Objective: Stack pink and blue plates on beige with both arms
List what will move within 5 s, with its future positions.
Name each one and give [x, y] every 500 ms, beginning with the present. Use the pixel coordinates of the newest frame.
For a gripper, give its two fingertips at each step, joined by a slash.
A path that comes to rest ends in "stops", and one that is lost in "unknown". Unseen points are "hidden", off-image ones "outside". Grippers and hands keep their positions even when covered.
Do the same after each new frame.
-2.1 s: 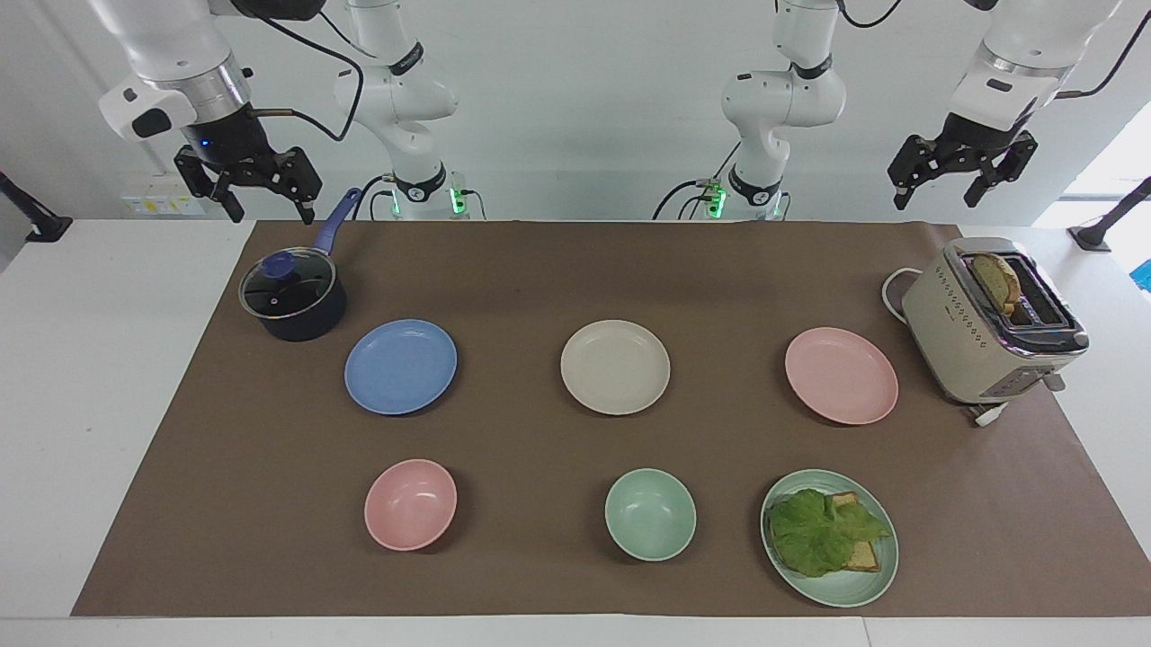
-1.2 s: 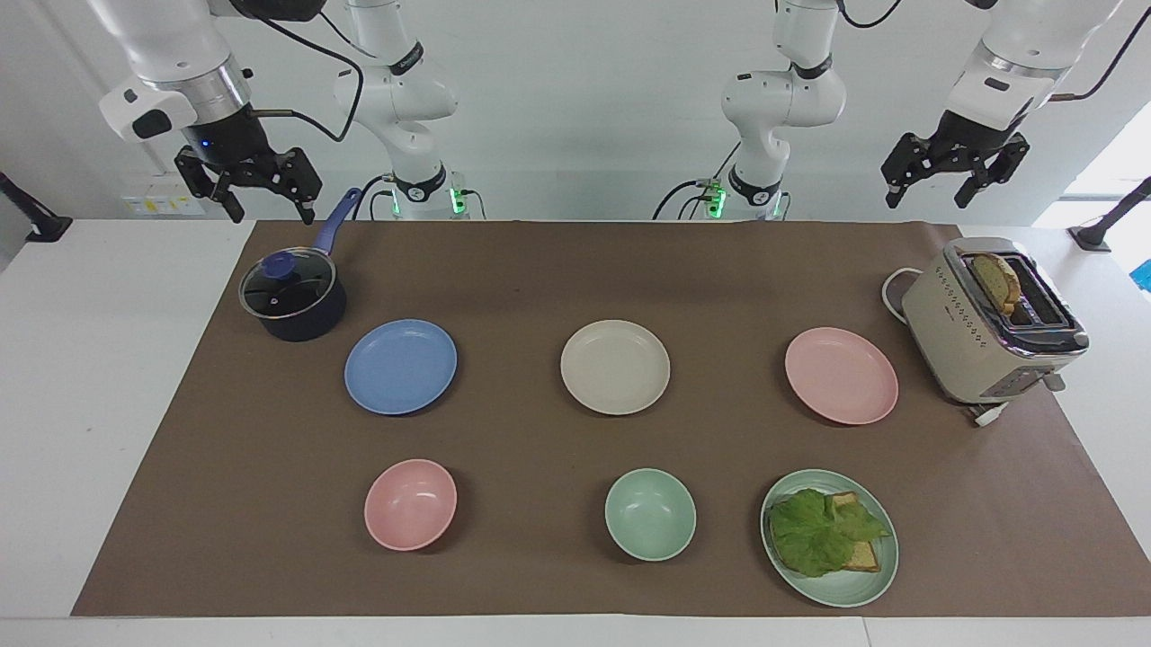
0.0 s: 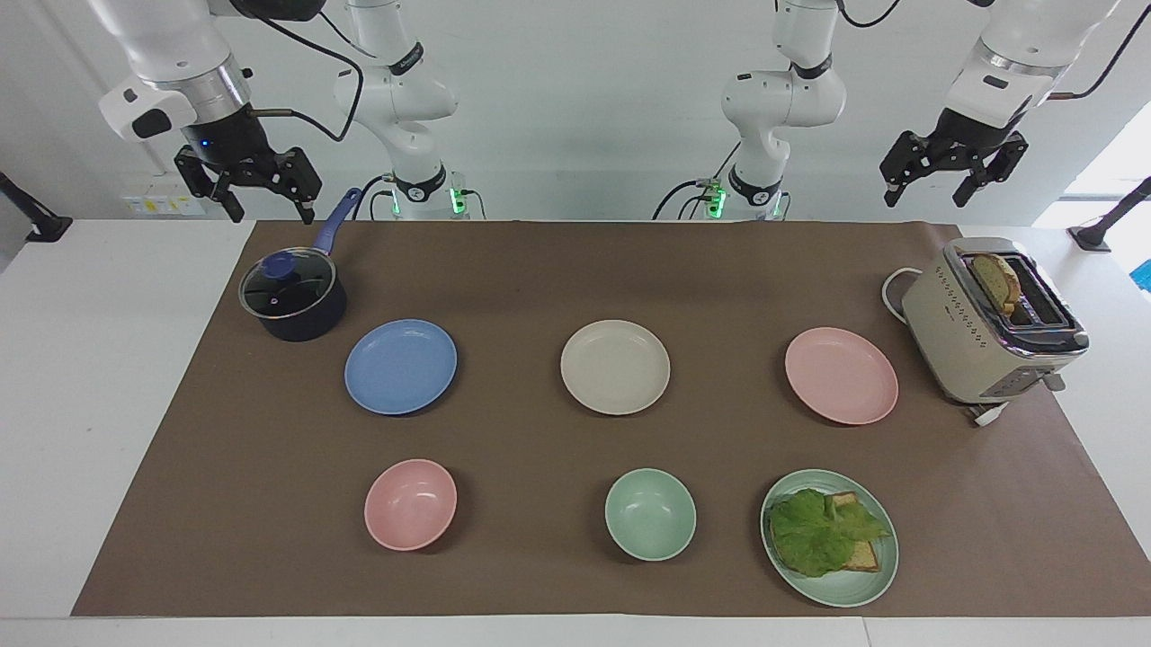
pink plate: [842, 376] [842, 376] [842, 376] [842, 376] [842, 376] [842, 376] [842, 376] [840, 375] [831, 369] [813, 353] [758, 327]
robot's left gripper: [893, 201]/[958, 200] [897, 227]/[957, 224] [889, 274]/[945, 270] [891, 314]/[943, 309] [875, 345]/[924, 339] [869, 357]/[915, 351] [861, 358]/[903, 352] [861, 362]/[890, 357] [872, 361]/[879, 360] [873, 337]/[875, 337] [811, 317]/[814, 317]

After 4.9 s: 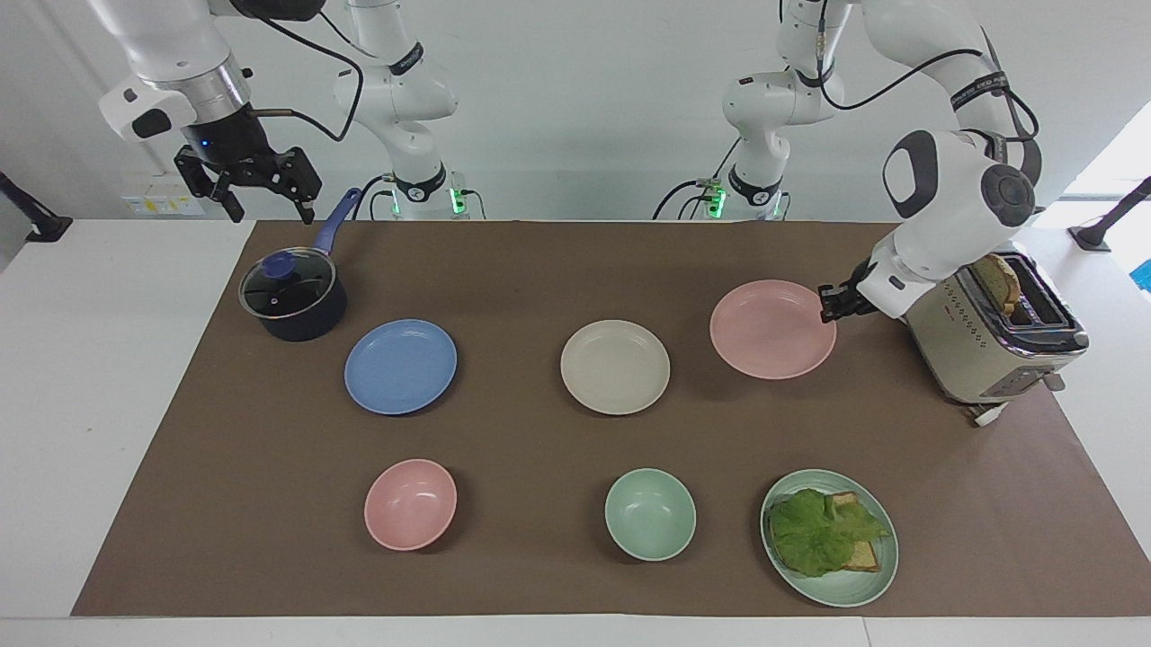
pink plate: [773, 329] [702, 320] [648, 335] [620, 354] [617, 357] stops
robot's left gripper: [830, 320]/[833, 320] [756, 311]/[758, 311] [697, 322]/[699, 322] [670, 341]/[672, 341] [663, 341]/[671, 340] [650, 341]/[692, 337] [723, 347]/[770, 342] [813, 329]/[864, 328] [868, 297]/[925, 297] [881, 254]/[942, 254] [882, 240]/[944, 240]
robot's right gripper: [241, 216]/[307, 218] [241, 216]/[307, 218] [241, 216]/[307, 218] [241, 216]/[307, 218] [241, 216]/[307, 218] [241, 216]/[307, 218] [234, 221]/[300, 223] [270, 291]/[329, 291] [295, 337]/[348, 336] [329, 372]/[376, 369] [344, 377]/[367, 374]

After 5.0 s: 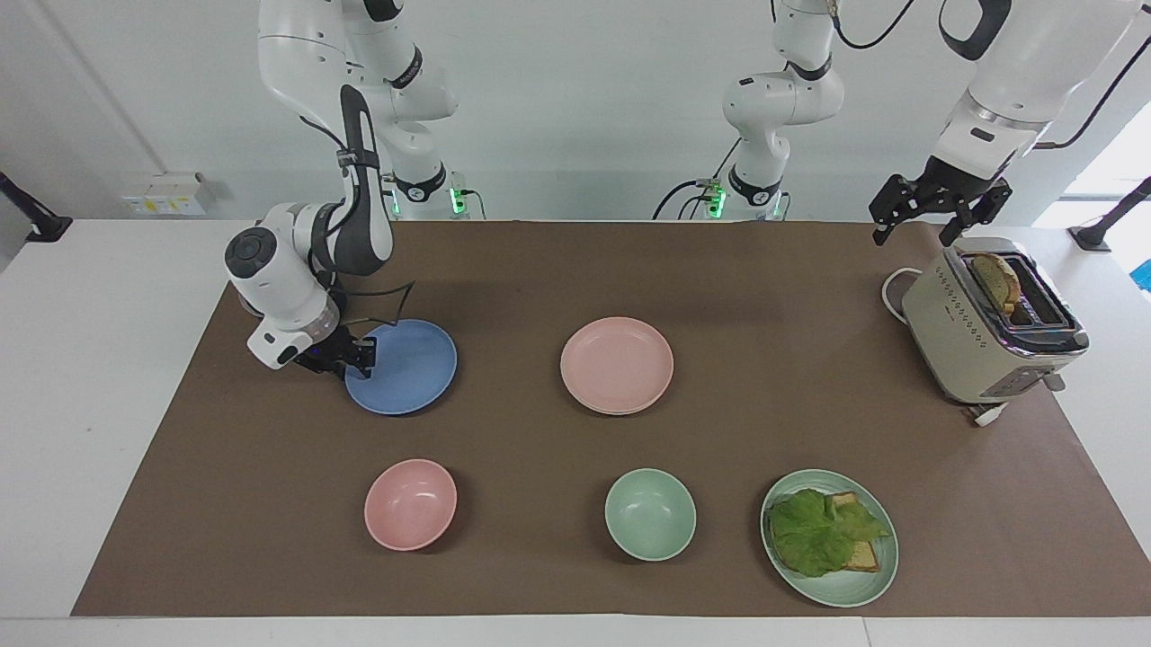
blue plate: [401, 367] [405, 372] [398, 344] [448, 308] [547, 318] [602, 342] [612, 350] [610, 354] [611, 359] stops
robot's right gripper: [342, 377]/[368, 374] [348, 373]/[351, 373] [336, 345]/[338, 345] [384, 304]/[387, 304] [480, 312]/[483, 312] [543, 339]/[546, 339] [562, 352]/[565, 352] [555, 354]/[558, 353] [556, 358]/[559, 357] [560, 359]/[563, 359] [547, 361]/[575, 357]

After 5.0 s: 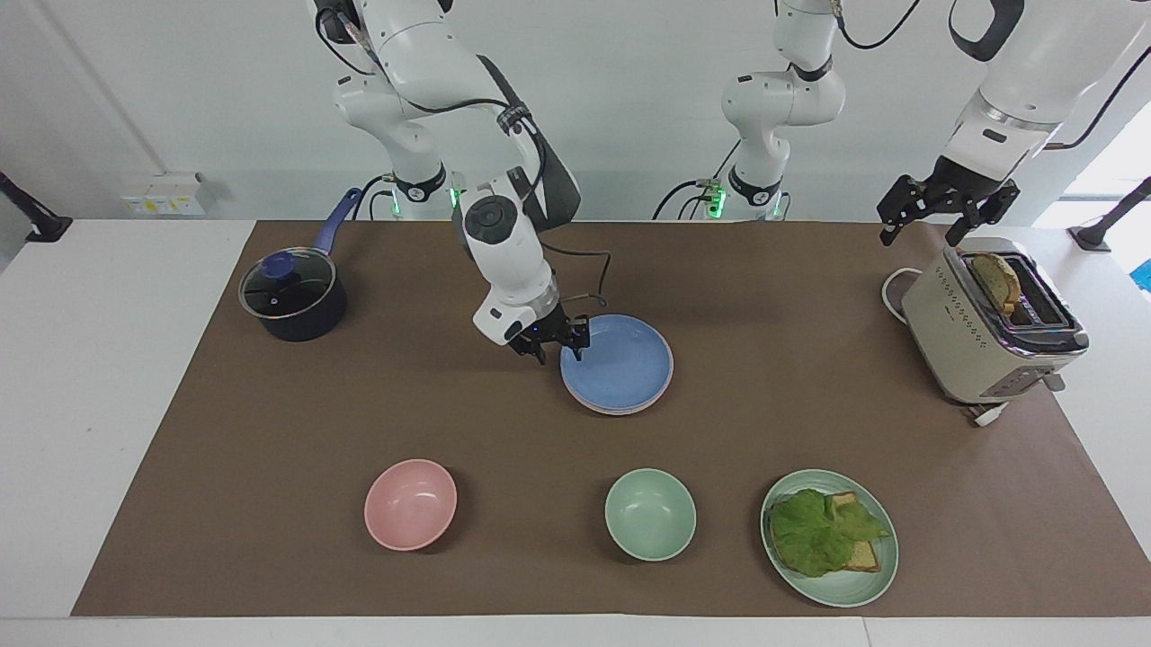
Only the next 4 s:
robot's right gripper: [544, 361]/[576, 358] [450, 354]/[505, 353] [412, 318]/[472, 320] [368, 262]/[432, 267] [310, 230]/[373, 240] [267, 213]/[329, 221] [261, 211]/[323, 218] stops

